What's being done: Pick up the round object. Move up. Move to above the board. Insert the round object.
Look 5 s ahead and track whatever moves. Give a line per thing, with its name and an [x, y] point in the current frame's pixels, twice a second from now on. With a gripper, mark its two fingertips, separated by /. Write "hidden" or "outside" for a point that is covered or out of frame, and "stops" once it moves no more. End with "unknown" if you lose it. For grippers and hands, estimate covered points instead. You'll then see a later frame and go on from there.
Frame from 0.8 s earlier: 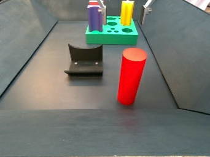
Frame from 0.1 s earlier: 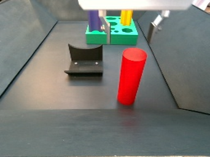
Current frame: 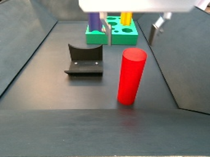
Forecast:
red cylinder: [131, 77] [131, 77] [131, 77] [133, 77] [134, 76] [134, 70] [130, 56] [123, 35] [116, 14] [119, 8] [121, 3]
gripper: [112, 45]/[148, 45] [118, 64]/[155, 63] [117, 71]/[152, 69] [126, 71]/[142, 71] [127, 70]/[143, 69] [125, 67]/[140, 66] [127, 50]/[144, 50] [114, 17]/[131, 18] outside outside outside

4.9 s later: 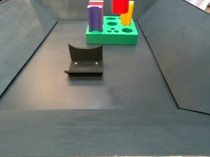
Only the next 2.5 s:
red cylinder: [121, 3] hidden hidden hidden hidden [111, 11]

